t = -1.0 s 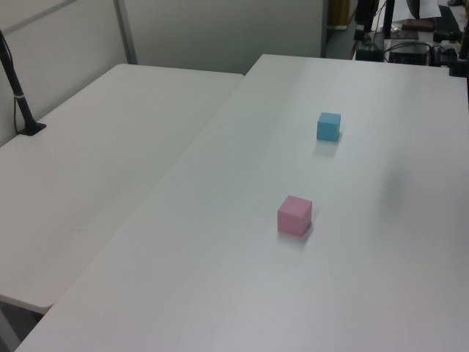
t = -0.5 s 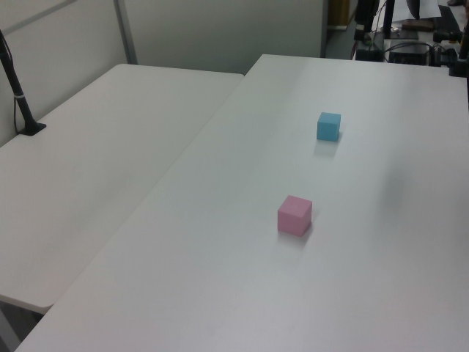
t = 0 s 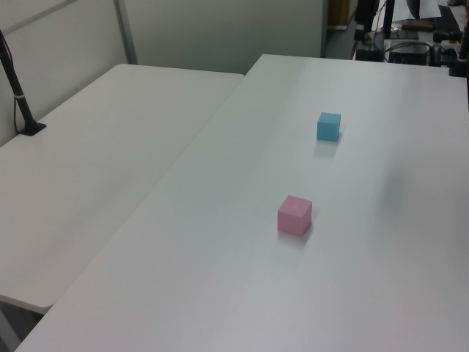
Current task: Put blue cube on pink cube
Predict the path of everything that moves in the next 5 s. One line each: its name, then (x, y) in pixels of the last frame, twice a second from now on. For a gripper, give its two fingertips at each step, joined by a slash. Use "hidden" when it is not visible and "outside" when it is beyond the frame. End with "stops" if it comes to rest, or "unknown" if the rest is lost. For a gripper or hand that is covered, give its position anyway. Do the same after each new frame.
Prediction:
gripper: (366, 33)/(359, 41) (366, 33)/(358, 41) (366, 33)/(358, 41) (366, 33)/(358, 42) (366, 34)/(358, 42) (366, 34)/(358, 43) (359, 35)/(351, 46) (344, 64)/(337, 76) (338, 85)/(332, 100) (336, 100)/(331, 115) (335, 111)/(330, 127)

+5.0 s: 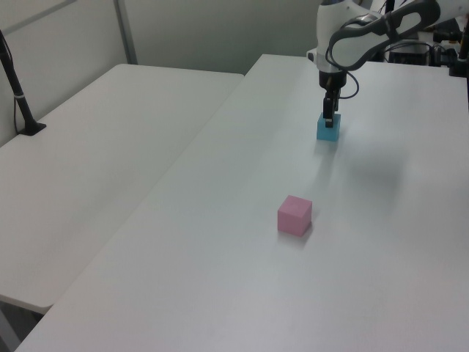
blue cube: (329, 127) (328, 127) (335, 112) (352, 81) (341, 95) (324, 122) (306, 163) (297, 182) (295, 194) (295, 199) (295, 199)
gripper: (335, 111)/(330, 127) (334, 118)/(330, 128) (341, 103)/(337, 113) (358, 72)/(354, 81) (349, 85)/(342, 94) (334, 112)/(325, 121) (313, 155)/(304, 166) (304, 174)/(294, 186) (303, 183)/(293, 196) (306, 180)/(291, 202) (303, 163)/(287, 184)

